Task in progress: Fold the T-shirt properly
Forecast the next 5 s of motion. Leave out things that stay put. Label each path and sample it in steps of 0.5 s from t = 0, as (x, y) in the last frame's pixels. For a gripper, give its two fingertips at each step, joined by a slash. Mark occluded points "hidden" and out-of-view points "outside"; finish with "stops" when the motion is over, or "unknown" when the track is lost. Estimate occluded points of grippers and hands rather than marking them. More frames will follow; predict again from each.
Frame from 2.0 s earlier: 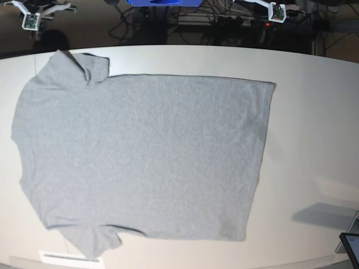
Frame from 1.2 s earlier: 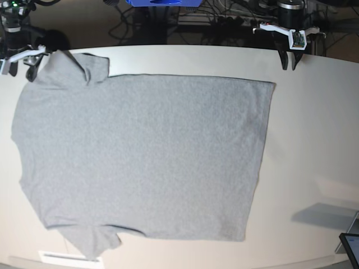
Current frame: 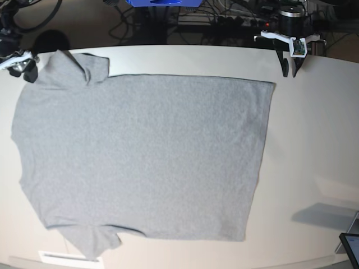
robot's left gripper: (291, 73)/(284, 73) (293, 77)/(286, 77) (294, 81)/(287, 81) (293, 79)/(286, 79) (292, 80)/(285, 80) (292, 80)/(285, 80) (298, 79)/(280, 79) (307, 81)/(292, 89) (281, 81)/(269, 89) (271, 91)/(260, 100) (252, 96)/(246, 100)
robot's right gripper: (31, 80)/(19, 75) (39, 76)/(28, 66) (31, 94)/(20, 83) (31, 91)/(22, 80) (39, 95)/(30, 85) (39, 95)/(32, 88) (47, 92)/(46, 92) stops

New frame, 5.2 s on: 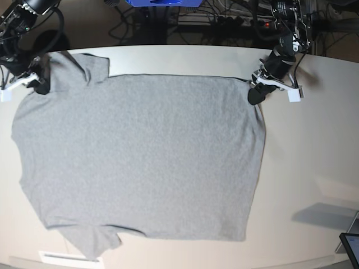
grey T-shirt: (136, 154) (144, 147) (149, 144) (149, 151) (149, 162) (150, 167) (151, 172) stops
robot's left gripper: (248, 96)/(248, 97) (268, 85)/(268, 85) (266, 85)/(266, 85) (265, 100)/(264, 101) (278, 120)/(277, 121) (276, 130)/(275, 131) (277, 142)/(277, 143) (276, 149)/(276, 150) (279, 146)/(277, 150) (302, 143)/(288, 162) (299, 102)/(273, 115)
robot's right gripper: (45, 92)/(45, 91) (46, 91)/(46, 91) (45, 92)/(44, 92) (46, 109)/(45, 109) (37, 132)/(36, 131) (44, 148)/(43, 148) (49, 160)/(49, 160) (49, 163)/(48, 162) (56, 168)/(52, 166) (46, 171)/(33, 168) (60, 117)/(49, 112)

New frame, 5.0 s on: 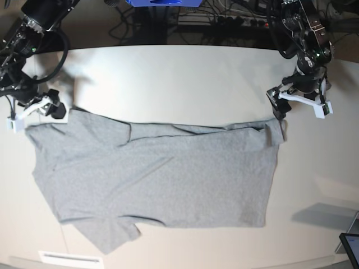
robot's left gripper: (299, 102)/(273, 115) (297, 100)/(269, 112) (299, 101)/(271, 113) (299, 101)/(271, 113) (299, 101)/(271, 113) (298, 95)/(271, 106) (297, 88)/(269, 100) (298, 79)/(270, 90) (298, 74)/(270, 85) (298, 74)/(270, 85) (298, 77)/(270, 88)
robot's right gripper: (60, 117)/(49, 112) (69, 113)/(58, 107) (74, 114)/(63, 108) (69, 114)/(68, 113) (68, 128)/(68, 128) (79, 168)/(79, 167) (90, 185)/(90, 185) (84, 199)/(83, 199) (79, 214)/(78, 214) (91, 223)/(80, 219) (86, 187)/(68, 183)

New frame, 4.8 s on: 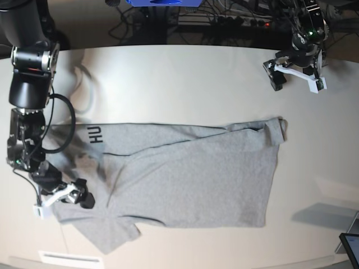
robot's left gripper: (298, 75)/(270, 85) (315, 95)/(284, 105) (274, 107)/(255, 121) (271, 106)/(259, 120) (283, 108)/(273, 123) (281, 113)/(272, 129) (277, 119)/(274, 124) (268, 122)/(265, 127) (268, 123)/(268, 124) (271, 143)/(271, 143) (278, 158)/(278, 159)
robot's right gripper: (91, 208)/(74, 203) (89, 163)/(68, 164) (91, 107)/(67, 115) (110, 83)/(86, 94) (111, 82)/(87, 93) (112, 80)/(88, 92) (112, 80)/(88, 92) (112, 80)/(88, 92) (116, 84)/(92, 95) stops

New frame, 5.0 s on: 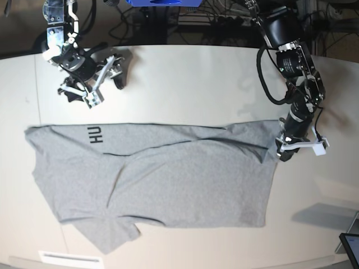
grey T-shirt: (151, 177) (151, 177) (151, 177) (151, 177) (151, 177) (151, 177) (151, 177) (151, 177) (151, 177) (149, 172) (149, 168)
robot's left gripper: (278, 158)/(278, 159) (277, 167)/(277, 167) (279, 172)/(279, 172) (279, 174)/(279, 175) (279, 172)/(279, 172) (292, 174)/(275, 189) (300, 147)/(277, 156) (282, 159)/(256, 163) (273, 142)/(248, 145) (277, 138)/(252, 140) (282, 127)/(257, 128)
robot's right gripper: (117, 85)/(93, 96) (117, 85)/(93, 96) (117, 85)/(93, 96) (117, 85)/(93, 96) (117, 85)/(93, 96) (117, 85)/(93, 96) (104, 103)/(79, 114) (82, 149)/(57, 159) (85, 142)/(62, 150) (76, 128)/(53, 135) (73, 118)/(49, 126)

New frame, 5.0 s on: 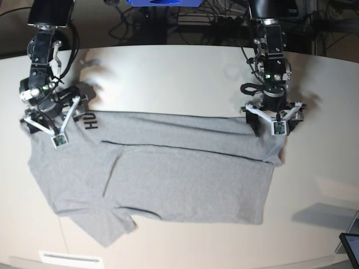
grey T-shirt: (149, 168) (149, 166) (149, 164) (149, 163) (150, 160) (150, 149) (148, 136) (146, 129) stops
robot's left gripper: (282, 127)/(257, 128) (293, 129)/(267, 131) (290, 136)/(264, 138) (283, 129)/(258, 130) (282, 124)/(257, 125) (284, 105)/(258, 106) (286, 86)/(259, 85) (287, 72)/(261, 70) (289, 76)/(262, 75) (290, 81)/(263, 79) (289, 100)/(261, 100)
robot's right gripper: (73, 118)/(49, 126) (64, 125)/(39, 133) (72, 139)/(45, 147) (61, 132)/(37, 130) (67, 114)/(44, 113) (65, 101)/(42, 101) (57, 85)/(34, 84) (56, 78)/(33, 78) (56, 79)/(32, 79) (49, 78)/(24, 78) (30, 98)/(6, 97)

